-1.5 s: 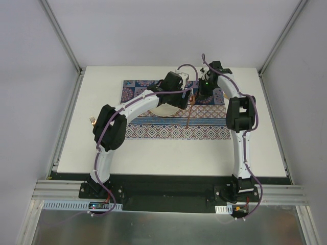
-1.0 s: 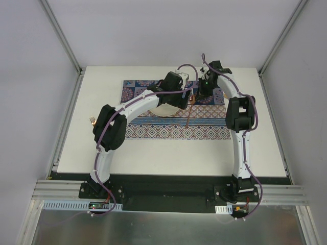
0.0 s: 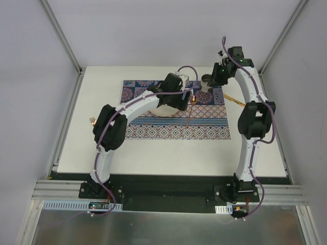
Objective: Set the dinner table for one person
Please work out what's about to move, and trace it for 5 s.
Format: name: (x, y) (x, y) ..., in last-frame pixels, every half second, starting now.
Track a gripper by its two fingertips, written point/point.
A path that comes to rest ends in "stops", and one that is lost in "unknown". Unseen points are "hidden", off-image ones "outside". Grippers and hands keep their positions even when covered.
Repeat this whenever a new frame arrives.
gold knife: (238, 102) (239, 101) (239, 101) (240, 100) (240, 100) (241, 99) (241, 99) (242, 98) stops
robot's left gripper: (174, 104)/(187, 109) (172, 107)/(185, 112) (176, 107)/(188, 112) (177, 107)/(189, 112) (177, 106)/(189, 112) (176, 106)/(189, 111) (175, 105)/(188, 110) (175, 105)/(188, 110) (175, 105)/(188, 111) (176, 103)/(189, 108) (185, 98)/(197, 103)
robot's right gripper: (209, 85)/(210, 86) (216, 106)/(218, 106) (227, 102)/(228, 102) (224, 96)/(226, 98) (223, 96)/(225, 98) (226, 94)/(228, 96) (231, 92)/(233, 94) (234, 85)/(239, 89) (236, 83)/(241, 87) (234, 93)/(238, 98) (238, 93)/(241, 98)

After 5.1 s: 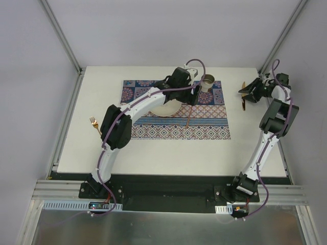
gold knife: (244, 96) (243, 97) (243, 98) (242, 99) (241, 99) (241, 100) (240, 101) (240, 102) (239, 103) stops
robot's left gripper: (184, 98)/(197, 103) (182, 103)/(194, 108) (182, 102)/(194, 107) (181, 98)/(194, 103) (178, 97)/(191, 101) (176, 96)/(189, 100) (174, 100)/(186, 104) (173, 99)/(186, 103) (173, 99)/(186, 104) (171, 97)/(184, 101) (167, 94)/(180, 98)
robot's right gripper: (240, 92)/(243, 97) (248, 84)/(251, 90) (246, 88)/(249, 93) (244, 89)/(247, 95) (239, 91)/(242, 96) (237, 93)/(240, 99) (236, 99)/(240, 105) (233, 113)/(238, 119) (233, 95)/(238, 100) (229, 93)/(233, 97) (228, 88)/(232, 92)

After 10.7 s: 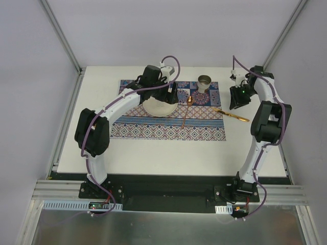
robot's left gripper: (167, 97)/(179, 101) (165, 102)/(177, 106) (163, 102)/(176, 107) (159, 112)/(172, 117) (160, 111)/(172, 116) (160, 111)/(172, 116) (160, 111)/(172, 117) (159, 111)/(172, 116) stops
robot's right gripper: (230, 109)/(234, 108) (226, 115)/(232, 114) (225, 115)/(231, 106) (233, 112)/(239, 102) (226, 117)/(231, 110) (224, 117)/(229, 110) (224, 117)/(229, 110) (224, 115)/(228, 110) (224, 113)/(227, 109) (225, 111)/(227, 109) (226, 110)/(227, 109)

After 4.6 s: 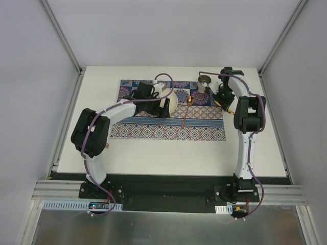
gold knife: (229, 111) (229, 111) (229, 111) (229, 112) (228, 113) (227, 115) (227, 115) (223, 116) (216, 119) (206, 117) (200, 117)
robot's right gripper: (226, 110)/(227, 109) (226, 110)/(227, 109) (225, 110)/(227, 108) (225, 109)/(226, 108) (224, 109)/(226, 108) (223, 110)/(225, 110) (225, 109)/(227, 109) (221, 108)/(223, 108) (214, 112)/(215, 112) (204, 110)/(206, 110) (199, 111)/(200, 111)

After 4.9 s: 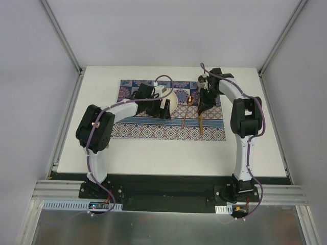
gold knife: (200, 117) (199, 115) (198, 115) (197, 115) (197, 115) (197, 115) (197, 115) (197, 115) (197, 115) (196, 114) (194, 113)
robot's right gripper: (199, 111)/(201, 111) (199, 108)/(201, 108) (197, 107)/(199, 108) (197, 109)/(199, 109) (197, 109)/(199, 110) (194, 108)/(200, 110) (199, 112)/(205, 113) (197, 123)/(202, 123) (195, 122)/(201, 122) (197, 122)/(198, 122) (194, 118)/(194, 118)

